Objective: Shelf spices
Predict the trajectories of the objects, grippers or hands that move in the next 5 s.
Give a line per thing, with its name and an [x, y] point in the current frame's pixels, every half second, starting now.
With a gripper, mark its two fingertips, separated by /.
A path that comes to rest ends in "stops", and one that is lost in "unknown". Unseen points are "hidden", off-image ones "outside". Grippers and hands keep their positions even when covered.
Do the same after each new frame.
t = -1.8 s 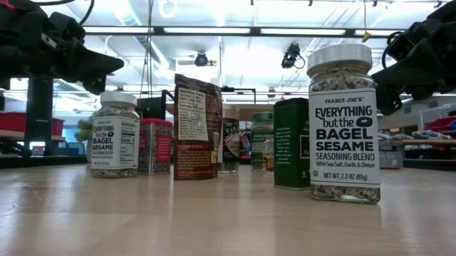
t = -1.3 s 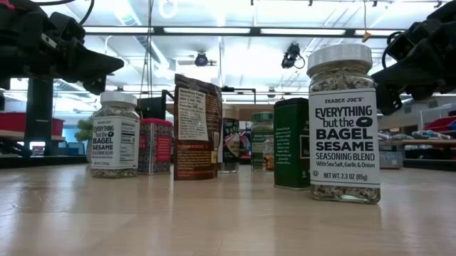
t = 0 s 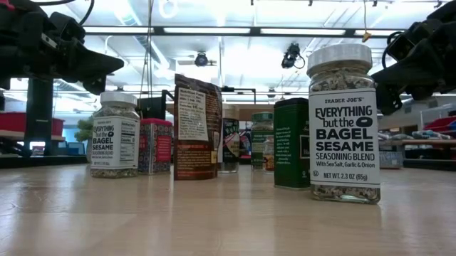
robot's right gripper: [370, 80]/[351, 100] [370, 80]/[351, 100] [370, 80]/[351, 100] [370, 80]/[351, 100] [370, 80]/[351, 100] [370, 80]/[351, 100] [370, 80]/[351, 100] [370, 80]/[351, 100] [370, 80]/[351, 100] [370, 81]/[351, 100] [367, 124]/[356, 135]

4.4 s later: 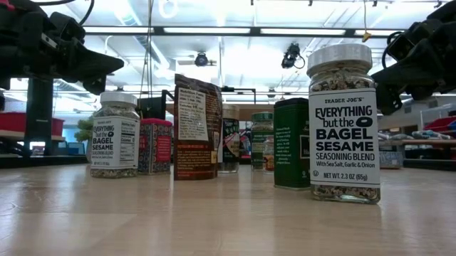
yellow-lidded spice jar: hidden hidden hidden hidden hidden hidden [276, 46] [280, 76] [289, 92] [292, 93] [293, 93]
robot's right gripper: [370, 81]/[351, 100] [369, 115]/[356, 128] [354, 131]/[345, 138] [334, 151]/[327, 151] [300, 152]/[297, 151] [279, 84]/[281, 89] [262, 50]/[272, 54] [270, 93]/[281, 95] [284, 100]/[295, 99] [284, 102]/[298, 101] [280, 102]/[297, 101]

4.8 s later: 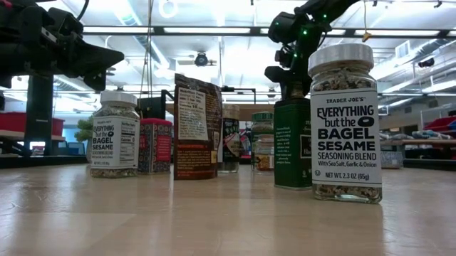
robot's left gripper: [122, 57]/[122, 57] [122, 57]/[122, 57] [122, 57]/[122, 57] [122, 57]/[122, 57] [122, 57]/[122, 57] [122, 57]/[122, 57] [122, 56]/[122, 56] [121, 46]/[121, 46] [139, 59]/[139, 58] [154, 45]/[145, 24] [158, 13]/outside
robot's right gripper: [283, 102]/[298, 101] [279, 101]/[298, 99] [281, 74]/[302, 76] [310, 35]/[328, 38] [326, 31]/[338, 38] [348, 80]/[358, 81] [356, 111]/[363, 116] [346, 112]/[356, 116] stops

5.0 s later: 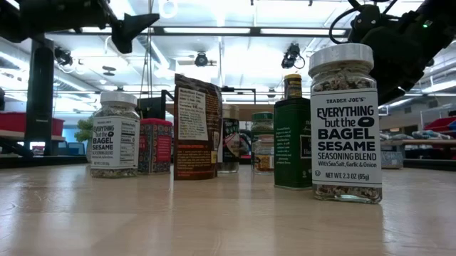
white-lidded bagel seasoning jar: [115, 134] [115, 134] [115, 134] [115, 134] [115, 134] [115, 134] [112, 134] [114, 122] [129, 74] [171, 42] [182, 74]
robot's left gripper: [158, 13]/outside outside [150, 36]/[142, 9] [140, 76]/[127, 56] [137, 94]/[111, 80] [128, 122]/[96, 118] [129, 130]/[101, 128] [120, 129]/[99, 126] [140, 66]/[123, 56] [173, 44]/[167, 37] [187, 69]/[184, 65]

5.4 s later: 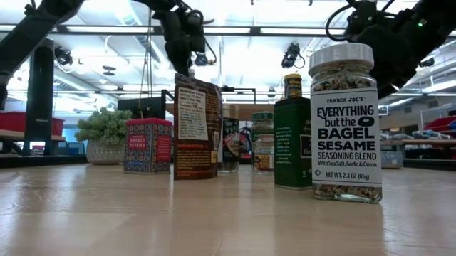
robot's left gripper: [189, 84]/[188, 82] [191, 88]/[190, 86] [193, 87]/[193, 85] [193, 87]/[194, 85] [192, 87]/[193, 84] [191, 88]/[191, 84] [186, 88]/[186, 84] [181, 44]/[180, 32] [184, 31]/[180, 18] [159, 26]/[152, 9] [157, 46]/[150, 29]
robot's right gripper: [338, 108]/[346, 111] [338, 108]/[346, 111] [339, 108]/[346, 111] [339, 108]/[346, 111] [339, 108]/[346, 111] [339, 108]/[346, 111] [340, 109]/[347, 112] [341, 109]/[347, 112] [340, 108]/[347, 112] [351, 98]/[352, 112] [377, 27]/[369, 63]

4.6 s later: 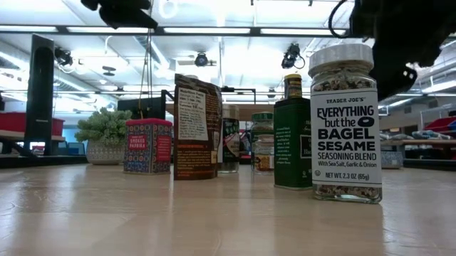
white-lidded bagel seasoning jar: [345, 124] [345, 124] [345, 124] [345, 124] [343, 124] [353, 127] [384, 110] [370, 65] [299, 25] [255, 51] [234, 61]
robot's left gripper: [157, 25]/[149, 8] [156, 53]/[149, 36] [152, 67]/[141, 52] [150, 66]/[138, 49] [150, 66]/[138, 49] [150, 66]/[138, 49] [150, 67]/[137, 52] [150, 66]/[137, 52] [150, 66]/[137, 53] [158, 74]/[149, 64] [159, 90]/[152, 81]
robot's right gripper: [356, 88]/[355, 107] [380, 24]/[371, 59] [329, 14]/[326, 50] [342, 45]/[331, 71] [332, 53]/[327, 82] [347, 107]/[345, 121] [366, 110]/[356, 119] [390, 42]/[375, 56] [283, 6]/[281, 23] [249, 49]/[250, 57] [227, 56]/[229, 61]

